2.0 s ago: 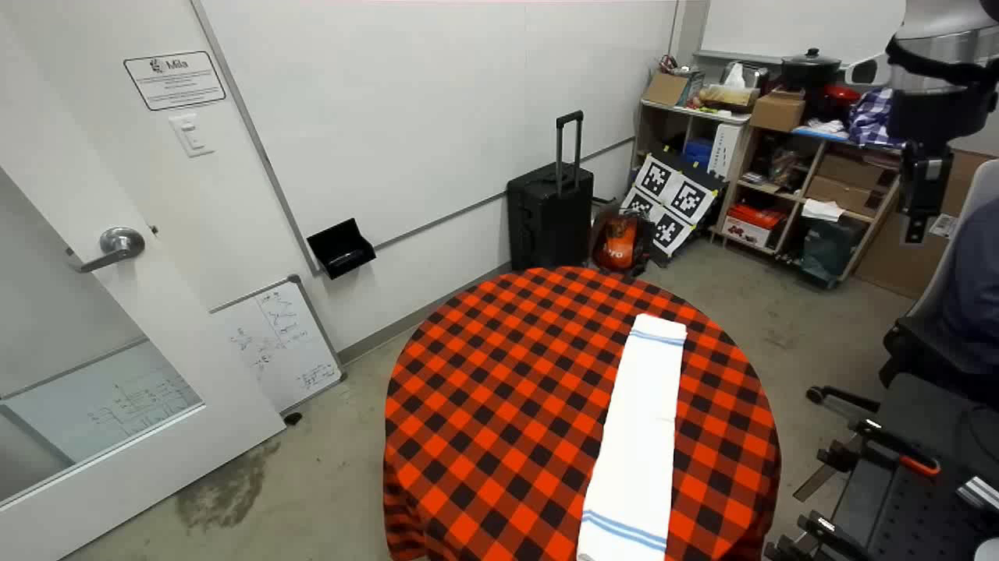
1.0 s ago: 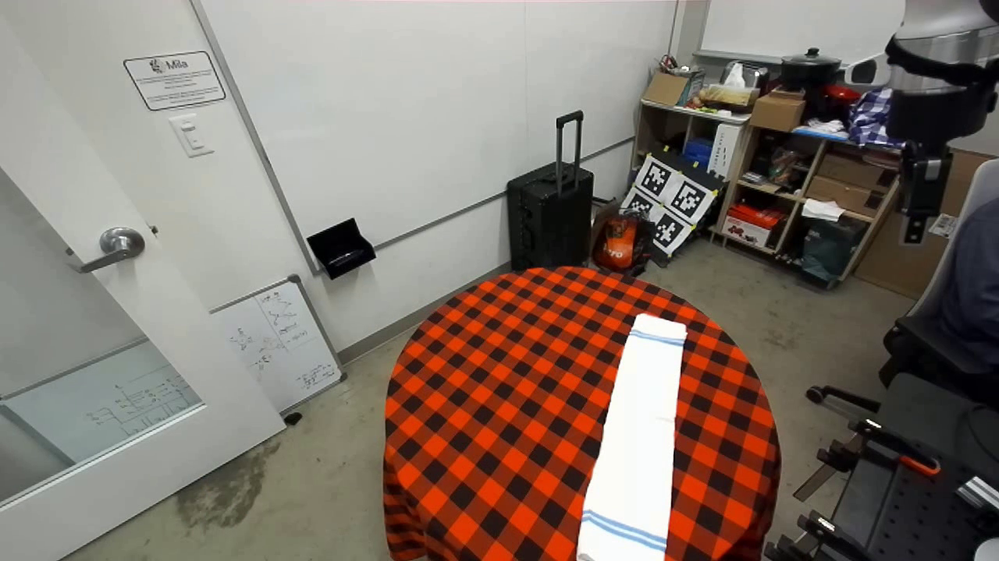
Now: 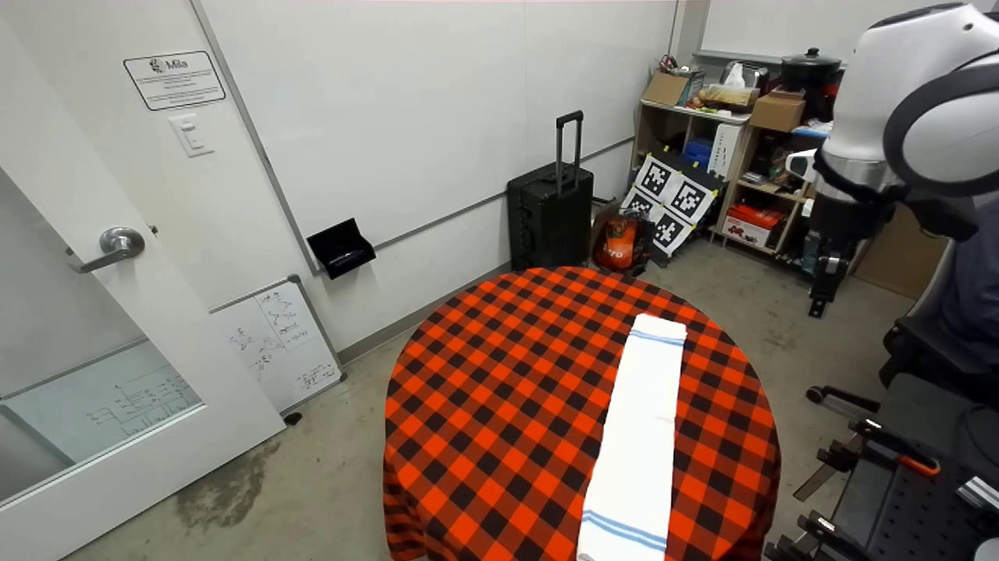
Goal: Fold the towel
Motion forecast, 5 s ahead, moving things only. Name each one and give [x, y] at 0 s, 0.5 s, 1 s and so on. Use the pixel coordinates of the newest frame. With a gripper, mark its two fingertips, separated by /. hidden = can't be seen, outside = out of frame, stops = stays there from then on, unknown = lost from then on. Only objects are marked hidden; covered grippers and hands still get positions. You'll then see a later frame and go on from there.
white towel with blue stripes: [637, 441] [637, 441] [637, 441] [637, 441] [637, 441] [637, 441] [637, 441] [637, 439] [636, 438] [636, 433] [651, 409]
gripper: [823, 280]/[814, 313] [765, 317]/[749, 350] [719, 340]/[703, 373] [678, 355]/[659, 385] [650, 369]/[632, 399] [644, 379]/[626, 408] [638, 388]/[625, 408] [631, 396]/[629, 400] [628, 395]/[628, 396] [635, 362]/[634, 363] [659, 332]/[658, 332]

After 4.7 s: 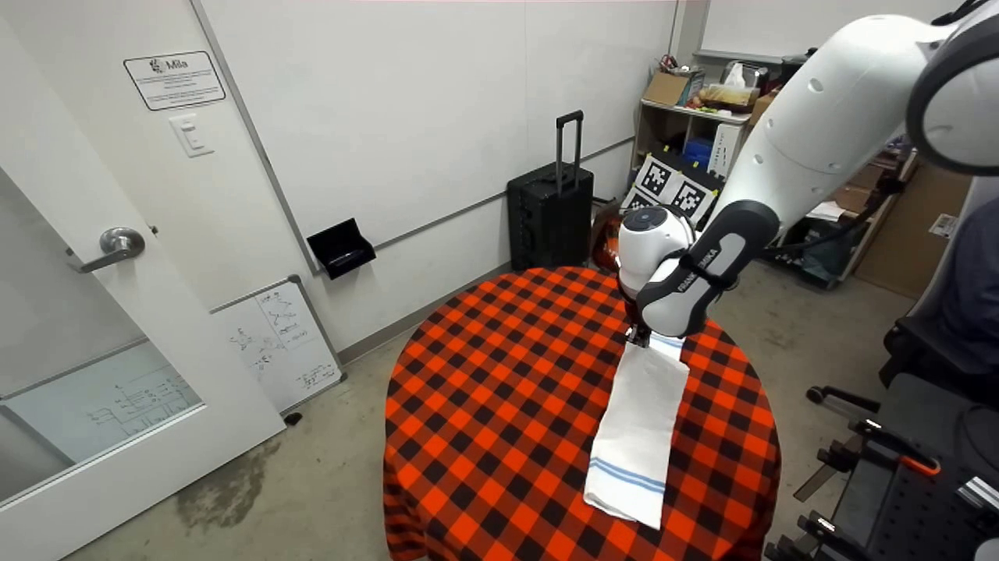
white towel with blue stripes: [638, 424] [662, 396] [683, 349] [698, 297] [698, 284] [693, 272] [680, 338] [674, 395] [673, 444] [676, 460] [681, 452]
gripper: [643, 344]/[643, 344] [674, 320]/[674, 320] [697, 272]/[697, 272] [706, 225]/[706, 225] [715, 199]/[715, 199] [708, 195]/[708, 196] [684, 276]/[684, 277] [662, 357]/[662, 358] [659, 428]/[658, 428] [663, 463]/[663, 464] [678, 418]/[678, 419]

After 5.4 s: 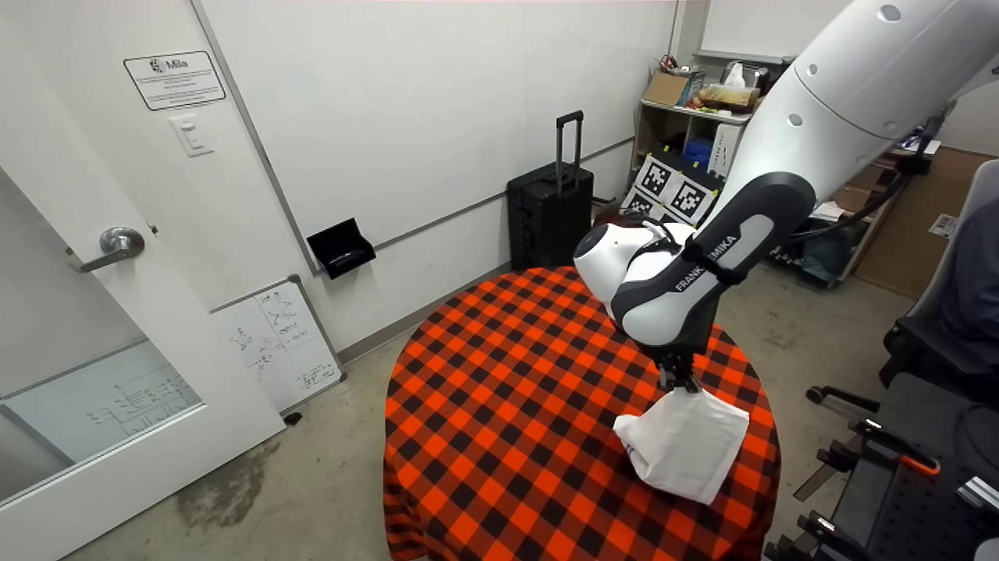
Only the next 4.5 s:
white towel with blue stripes: [685, 446] [678, 449] [671, 453] [665, 456] stops
gripper: [695, 388]/[695, 388] [698, 397]/[698, 397] [694, 414]/[694, 414] [658, 398]/[658, 398] [643, 388]/[643, 388] [651, 404]/[652, 408] [640, 387]/[642, 414] [661, 340]/[650, 374] [721, 344]/[697, 369] [757, 321]/[739, 345]

